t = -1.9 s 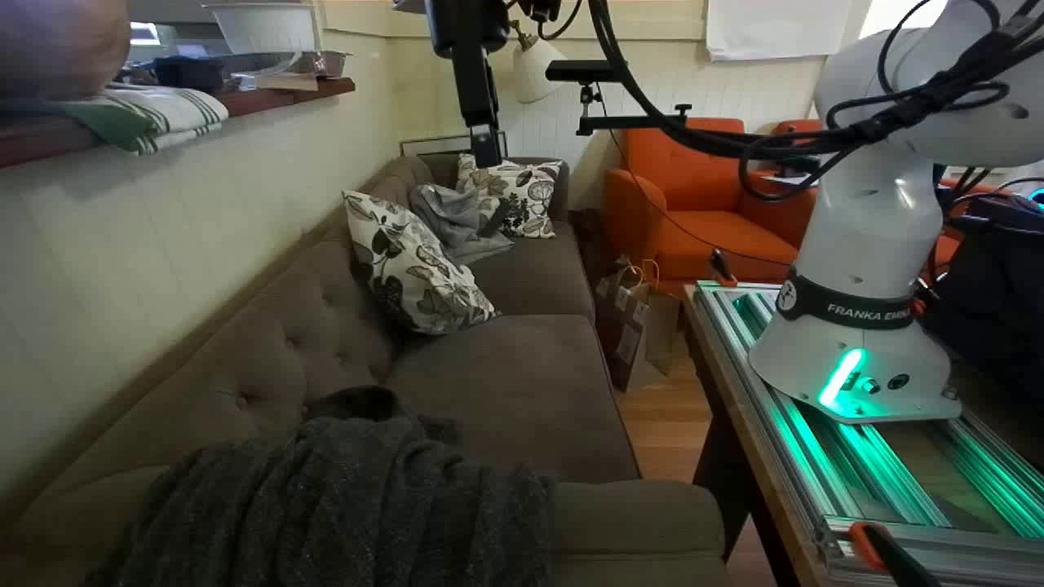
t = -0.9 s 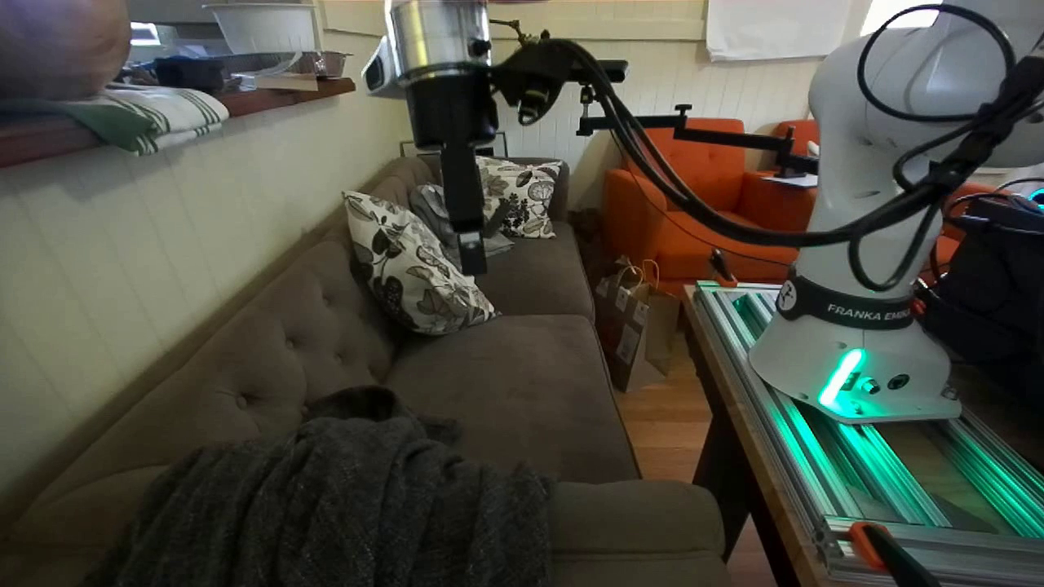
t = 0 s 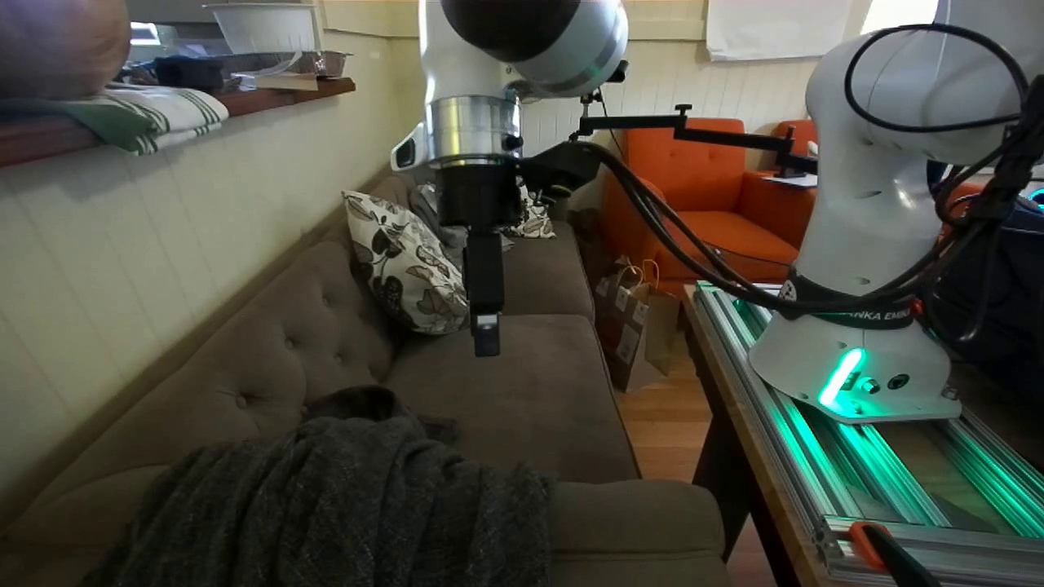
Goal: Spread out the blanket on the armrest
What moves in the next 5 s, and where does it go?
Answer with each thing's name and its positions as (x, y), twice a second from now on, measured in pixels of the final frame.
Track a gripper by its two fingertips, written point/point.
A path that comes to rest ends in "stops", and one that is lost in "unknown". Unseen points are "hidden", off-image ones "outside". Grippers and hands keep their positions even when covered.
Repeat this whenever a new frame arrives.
gripper: (481, 335)/(487, 354) (500, 394)/(509, 436) (487, 429)/(498, 483) (470, 455)/(485, 510) (474, 507)/(482, 534) (567, 523)/(567, 523) (543, 469)/(553, 482) (483, 447)/(505, 492) (476, 438)/(500, 496) (479, 472)/(495, 510) (479, 495)/(481, 500)

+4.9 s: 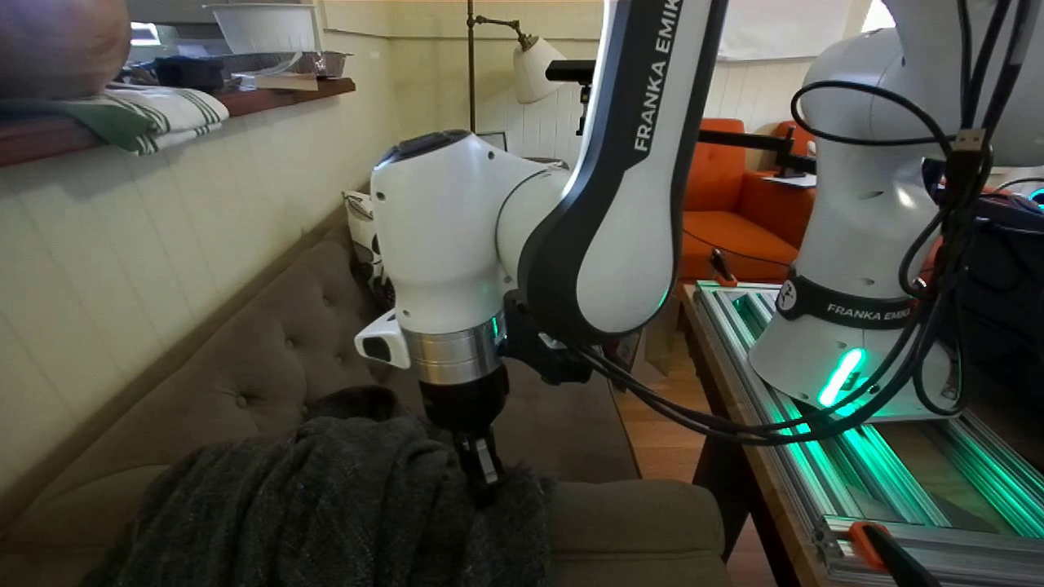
dark gray blanket: (338, 507) (379, 505) (420, 502) (451, 502) (438, 509) (427, 515) stops
gripper: (478, 493)/(482, 502) (544, 482)/(546, 485) (704, 410)/(707, 412) (809, 357)/(813, 358) (713, 379)/(749, 395) (489, 372)/(517, 411) (403, 378)/(411, 423) (347, 372)/(338, 424) (238, 383)/(206, 448) (176, 427)/(132, 501) (207, 444)/(176, 505)

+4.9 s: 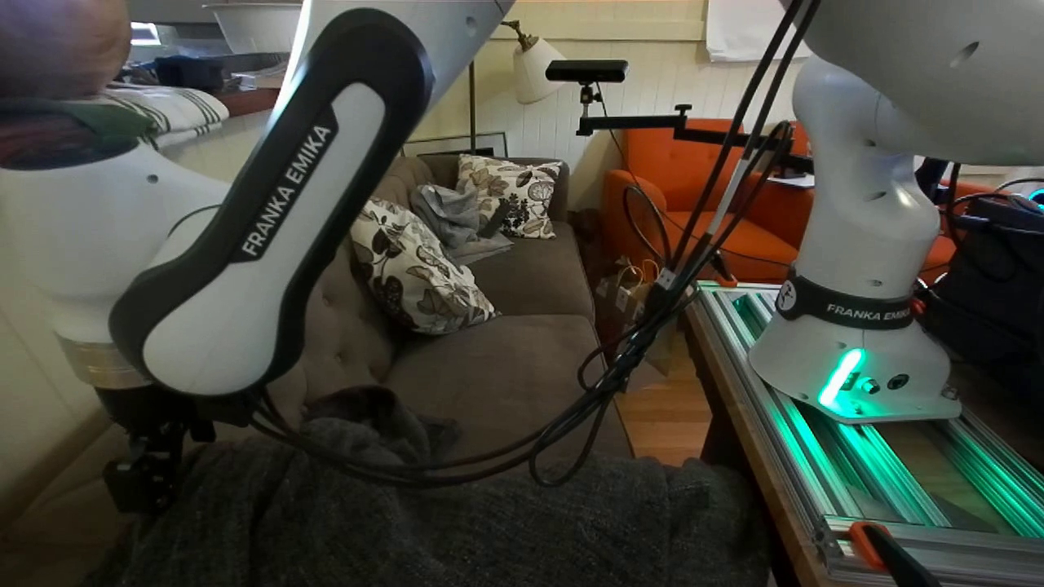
dark gray blanket: (427, 515) (427, 515) (424, 515) (396, 513) (358, 507) (366, 514) stops
gripper: (203, 439)/(168, 505) (192, 473)/(176, 503) (180, 492)/(179, 494) (52, 472)/(50, 474) outside outside outside (95, 303)/(53, 375) (223, 356)/(196, 420) (171, 339)/(141, 406) (219, 210)/(186, 252)

